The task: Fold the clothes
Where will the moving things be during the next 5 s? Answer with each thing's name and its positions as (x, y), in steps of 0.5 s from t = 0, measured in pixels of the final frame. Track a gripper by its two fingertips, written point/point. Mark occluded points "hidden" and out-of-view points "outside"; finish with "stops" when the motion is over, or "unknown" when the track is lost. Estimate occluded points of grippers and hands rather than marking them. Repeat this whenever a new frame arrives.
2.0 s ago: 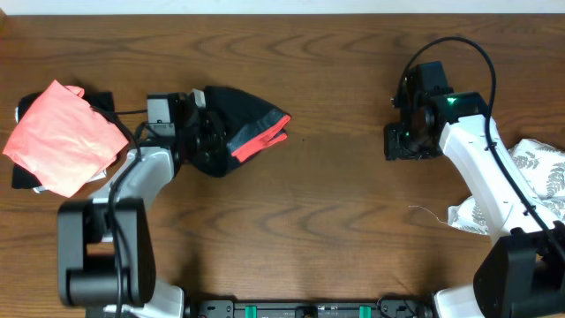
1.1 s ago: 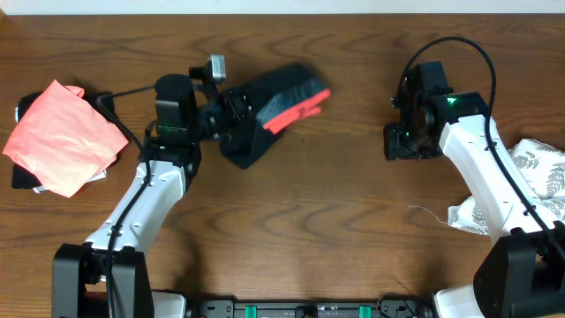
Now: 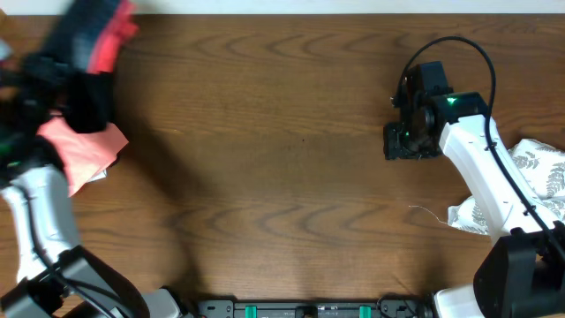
black shorts with red-trimmed waistband: (85, 57) (11, 111) (4, 131) (36, 120) (76, 104) (80, 110) (79, 112) (70, 119) (64, 124) stops
robot's left gripper: (64, 27)/(64, 27) outside outside (65, 66)/(66, 66) (88, 72)/(88, 72) (70, 55)/(79, 44) (47, 44)/(59, 34) (41, 123)/(42, 119) (12, 140)/(14, 136) outside (62, 60)/(64, 58)

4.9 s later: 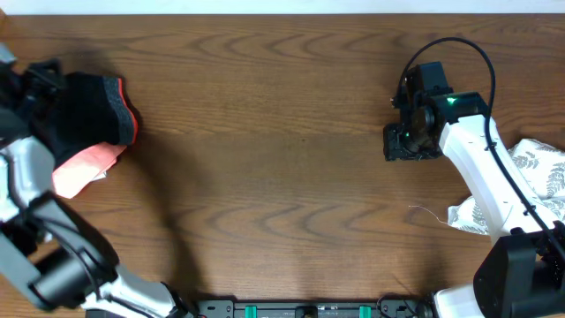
black shorts with red-trimmed waistband: (64, 124) (61, 127) (57, 130) (53, 133) (50, 138) stops
folded pink cloth: (65, 142) (62, 145) (59, 149) (56, 152) stops
robot's left gripper: (54, 52)/(56, 50) (46, 106)/(47, 104) (31, 111)/(34, 104) (43, 58)/(49, 51) (159, 66)/(193, 63) (166, 100)/(210, 99) (151, 158)/(202, 160) (154, 190)/(204, 192) stops
robot's right gripper: (387, 151)/(409, 150) (388, 157)/(411, 156) (388, 157)/(411, 156) (387, 151)/(409, 150) (372, 138)/(414, 136) (380, 130)/(421, 128) (406, 162)/(456, 162) (416, 209)/(465, 214) (416, 221)/(465, 225) (426, 206)/(476, 211) (420, 172)/(472, 173)

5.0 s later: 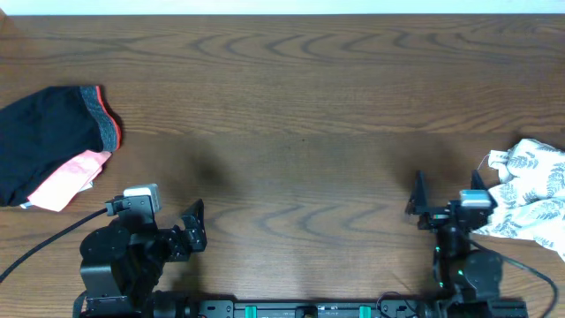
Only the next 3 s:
robot's left gripper: (155, 192)/(205, 193) (155, 192)/(205, 194) (155, 192)/(205, 194) (156, 199)/(205, 200) (159, 172)/(206, 175) stops

